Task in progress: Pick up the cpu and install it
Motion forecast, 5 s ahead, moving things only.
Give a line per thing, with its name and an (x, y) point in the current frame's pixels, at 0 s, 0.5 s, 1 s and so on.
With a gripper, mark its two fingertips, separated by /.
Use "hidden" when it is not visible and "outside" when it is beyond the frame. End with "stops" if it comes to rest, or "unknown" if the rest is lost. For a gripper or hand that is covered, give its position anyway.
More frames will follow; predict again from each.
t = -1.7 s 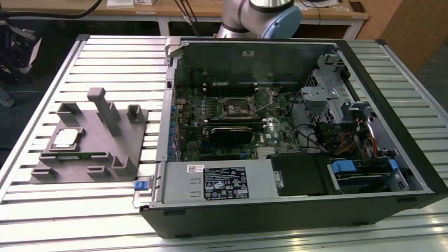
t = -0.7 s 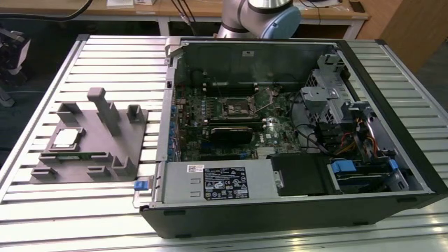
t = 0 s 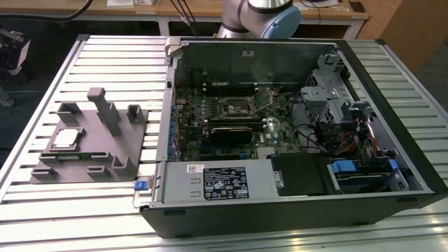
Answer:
gripper: (32, 95)/(31, 95) (33, 97)/(32, 97) (35, 102)/(34, 101) (41, 105)/(33, 105) (48, 108)/(31, 108) (55, 110)/(27, 110) (59, 112)/(27, 113) (61, 114)/(29, 116) (63, 116)/(32, 118) stops

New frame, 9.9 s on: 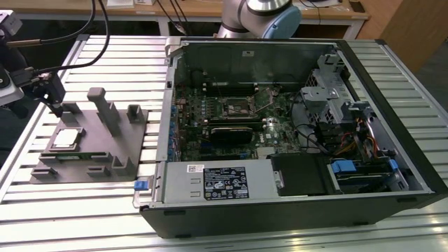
gripper: (67, 122)/(37, 124) (68, 122)/(37, 124) (68, 122)/(38, 124) (68, 123)/(38, 125) (69, 124)/(39, 126) (70, 125)/(40, 127) (72, 127)/(42, 129) (74, 129)/(45, 131) (76, 131)/(48, 133) (78, 133)/(50, 135) (79, 134)/(51, 136)

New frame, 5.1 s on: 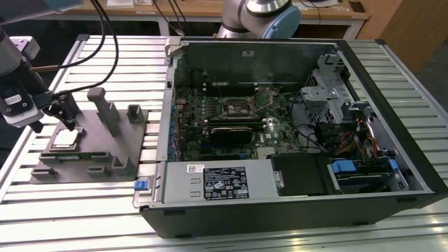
gripper: (79, 134)/(51, 136) (79, 135)/(52, 137) (81, 136)/(53, 138) (82, 138)/(55, 139) (83, 140)/(57, 141) (85, 141)/(58, 142) (86, 142)/(59, 143) (87, 143)/(61, 144) (86, 144)/(63, 145) stops

